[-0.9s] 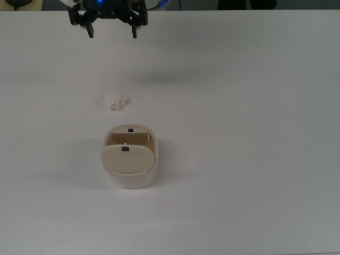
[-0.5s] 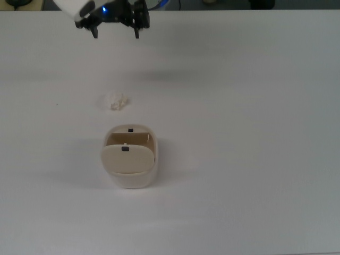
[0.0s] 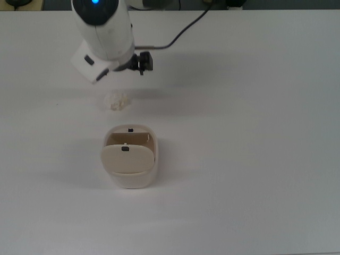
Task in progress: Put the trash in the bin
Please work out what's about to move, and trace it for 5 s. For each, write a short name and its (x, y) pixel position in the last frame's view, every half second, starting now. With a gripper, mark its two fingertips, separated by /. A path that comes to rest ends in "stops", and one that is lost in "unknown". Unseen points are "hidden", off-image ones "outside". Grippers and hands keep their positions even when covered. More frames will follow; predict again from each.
crumpled white paper: (117, 101) (117, 101) (114, 101) (110, 101) (109, 101) (109, 102) (109, 101) (111, 97) (110, 96) (109, 98) (93, 113)
gripper: (107, 72)/(140, 72) (106, 93)/(136, 94) (96, 96)/(125, 98) (98, 98)/(121, 99) (94, 93)/(121, 95) (95, 102)/(123, 104) (99, 100)/(120, 102) (93, 91)/(112, 93) (92, 92)/(122, 93) (99, 92)/(120, 92) (99, 97)/(113, 97)

